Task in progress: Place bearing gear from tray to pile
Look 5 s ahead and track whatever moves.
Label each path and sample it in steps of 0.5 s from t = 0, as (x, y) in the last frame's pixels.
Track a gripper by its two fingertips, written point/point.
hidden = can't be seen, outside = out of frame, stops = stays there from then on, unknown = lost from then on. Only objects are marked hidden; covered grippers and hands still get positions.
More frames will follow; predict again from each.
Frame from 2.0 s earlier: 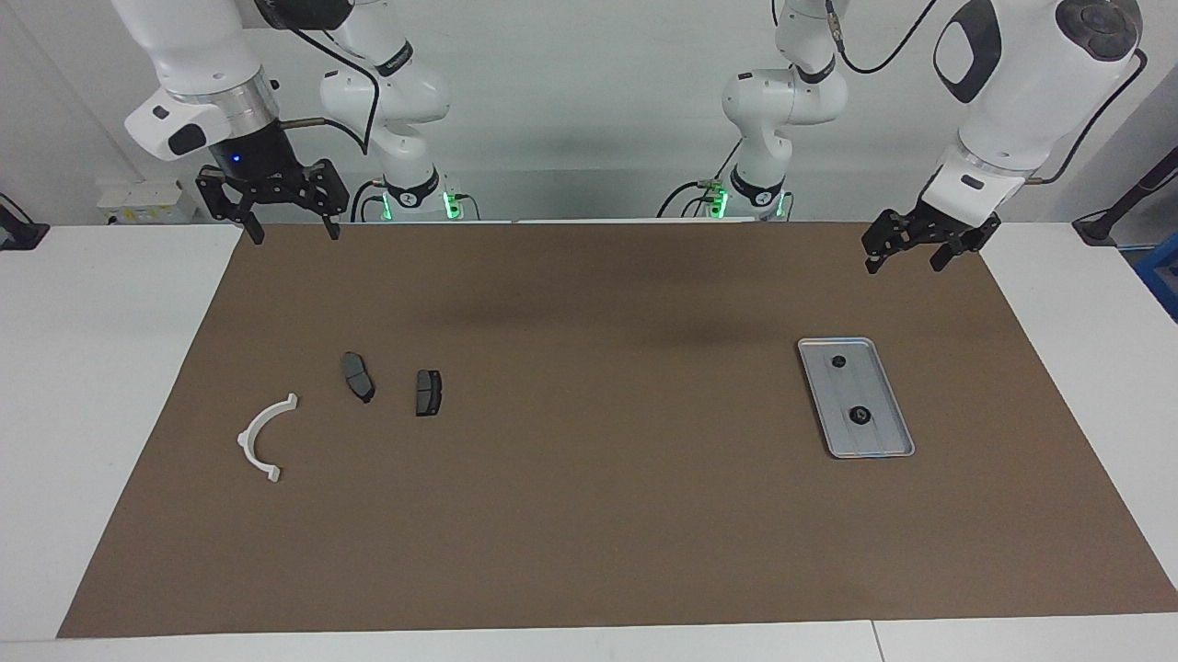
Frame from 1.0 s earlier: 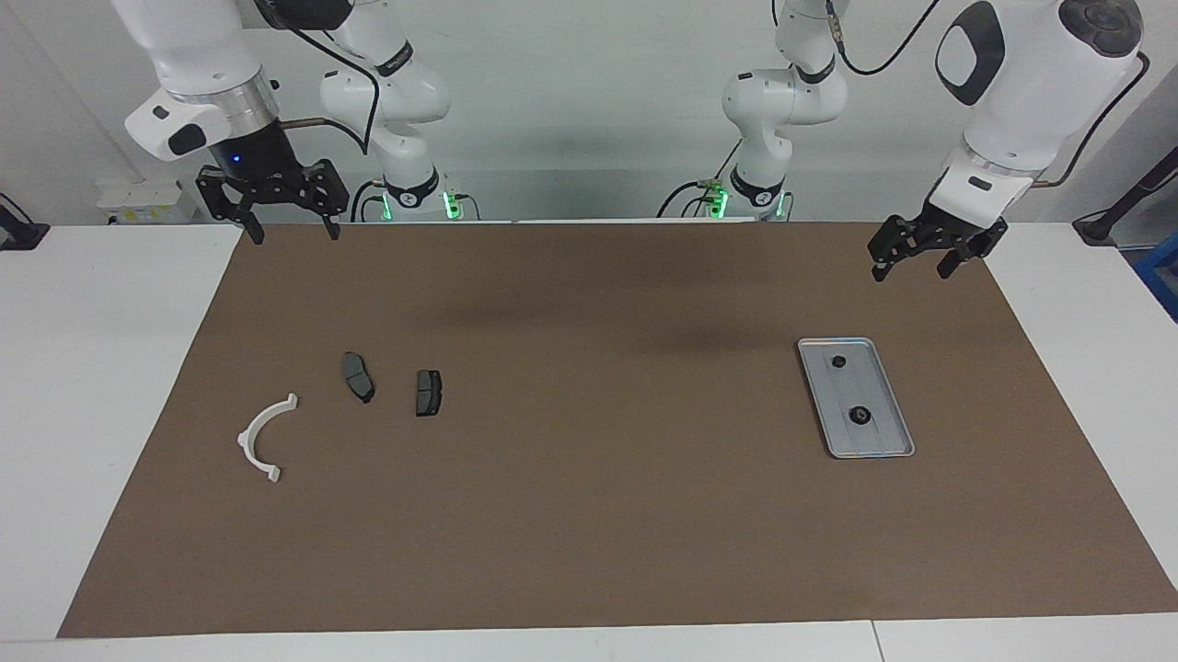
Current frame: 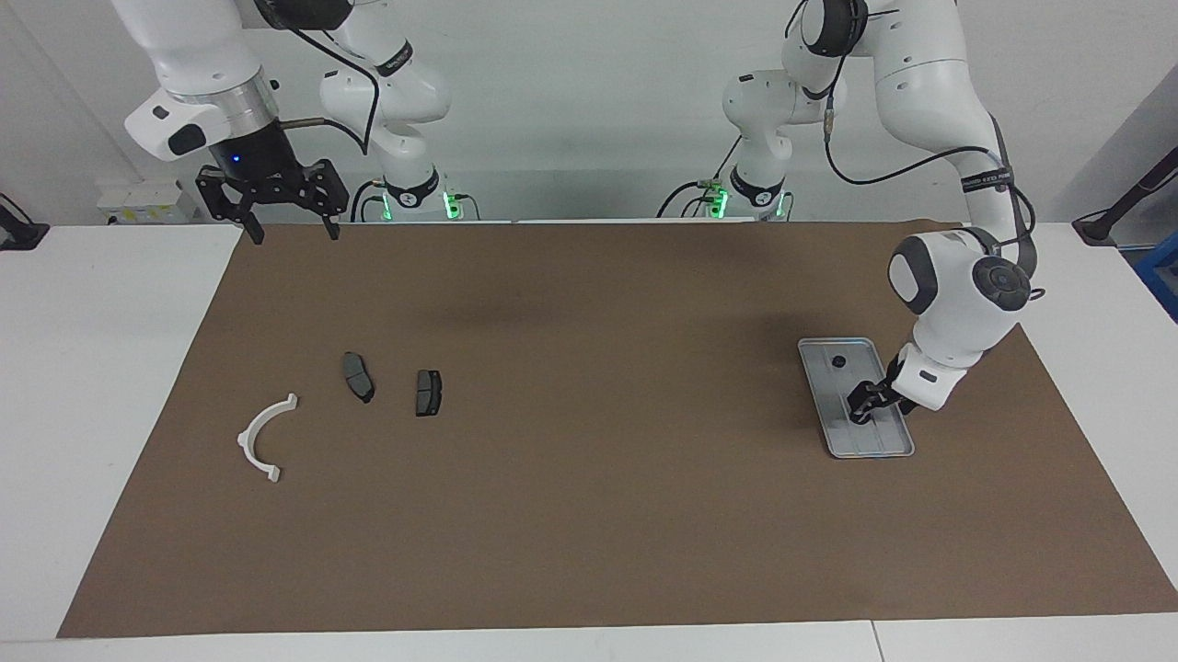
large black bearing gear: (860, 416) (860, 416) (852, 412) (837, 406) (683, 403) (650, 405) stops
robot's left gripper: (860, 417)/(904, 410) (851, 420)/(884, 414) (848, 419)/(872, 414) (825, 407)/(842, 402) (658, 405)/(674, 397) (644, 409)/(658, 402) (640, 411)/(664, 398) (712, 387)/(757, 373) (816, 353)/(863, 350) (823, 365)/(860, 362) (828, 367)/(860, 364)
robot's right gripper: (262, 239)/(332, 235) (262, 239)/(332, 235) (261, 239)/(331, 235) (260, 238)/(330, 235) (259, 239)/(329, 235) (279, 243)/(347, 239) (359, 266)/(423, 263) (408, 285)/(469, 286) (508, 327)/(562, 335) (587, 363)/(634, 377) (621, 390)/(666, 403)

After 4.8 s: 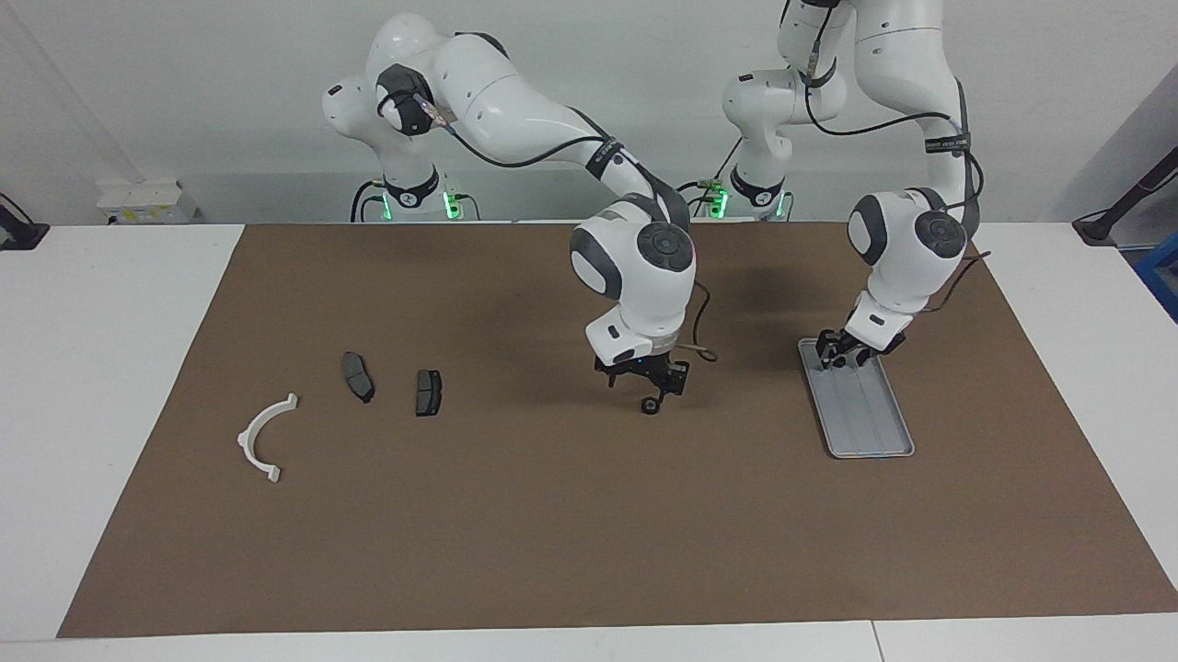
large black bearing gear: (650, 405) (650, 405) (650, 405) (650, 405) (633, 405) (448, 406) (364, 447) (360, 481) stops
small black bearing gear: (839, 360) (839, 360) (841, 361) (843, 362) (829, 365) (739, 371) (665, 392) (638, 409) stops
robot's left gripper: (827, 367)/(860, 364) (829, 366)/(857, 364) (832, 365)/(844, 364) (846, 366)/(858, 364) (837, 369)/(848, 366) (765, 377)/(777, 373) (633, 396)/(644, 390) (642, 415)/(653, 409) (647, 423)/(664, 414) (790, 372)/(837, 350) (876, 308)/(929, 294)
robot's right gripper: (613, 384)/(658, 399) (626, 393)/(675, 406) (630, 397)/(673, 409) (635, 403)/(664, 411) (639, 406)/(657, 411) (465, 388)/(488, 388) (331, 453)/(356, 449) (354, 488)/(375, 484) (347, 486)/(379, 480) (360, 425)/(421, 416) (552, 343)/(606, 352)

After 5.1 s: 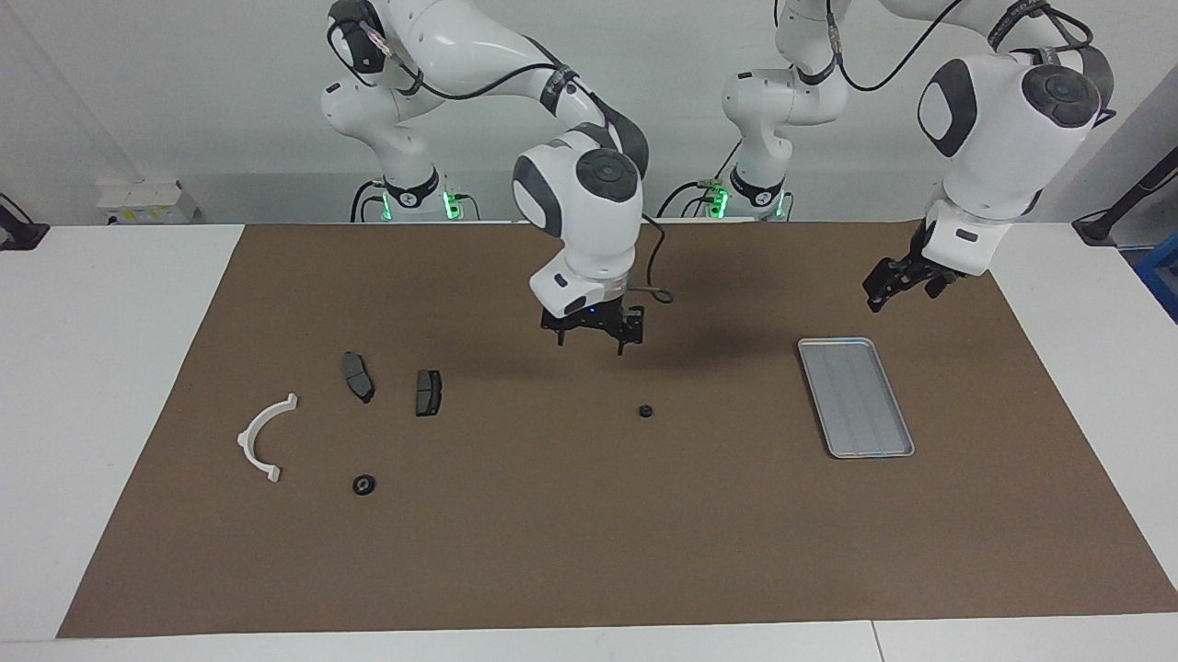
small black bearing gear: (644, 410) (644, 410) (644, 410) (644, 410) (644, 410) (486, 431) (461, 459) (447, 475) stops
robot's left gripper: (877, 307)/(930, 293) (873, 293)/(928, 282) (866, 281)/(920, 271) stops
robot's right gripper: (565, 343)/(619, 352) (616, 396)/(664, 408) (620, 405)/(669, 416) (633, 410)/(657, 416) (634, 414)/(646, 417) (477, 430)/(493, 430) (437, 479)/(451, 478) (438, 476)/(453, 475) (412, 465)/(466, 460) (394, 431)/(454, 427) (348, 400)/(412, 394)

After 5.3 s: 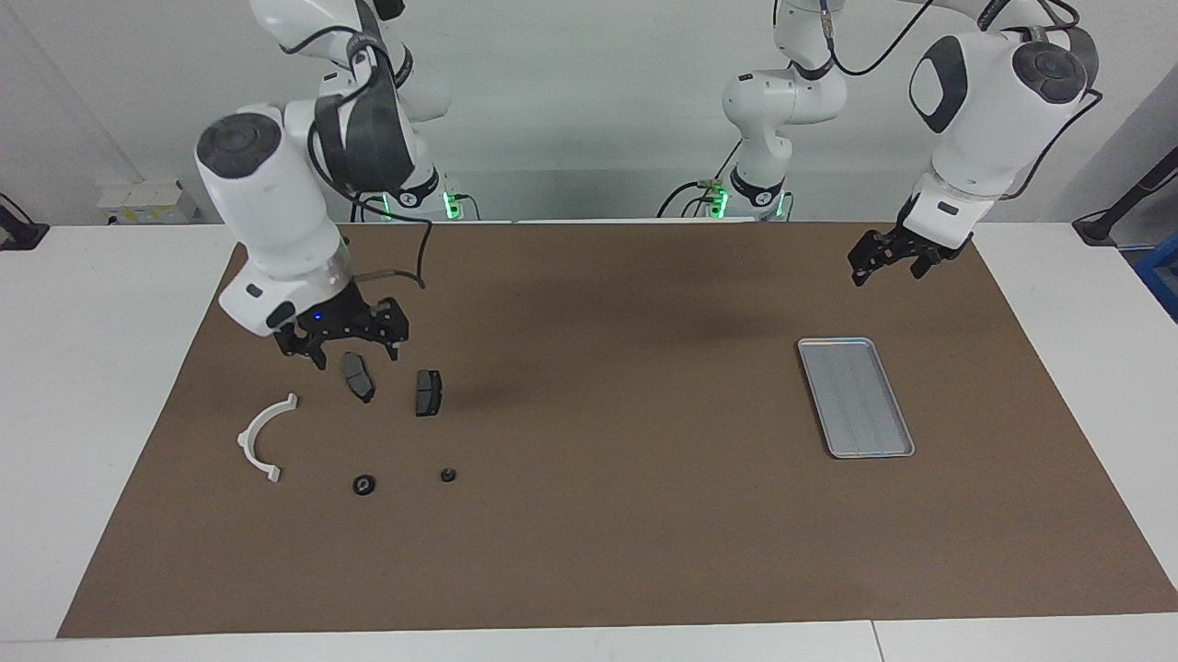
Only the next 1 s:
robot's right gripper: (316, 337)/(382, 329) (293, 235)/(362, 228) (274, 230)/(343, 225)

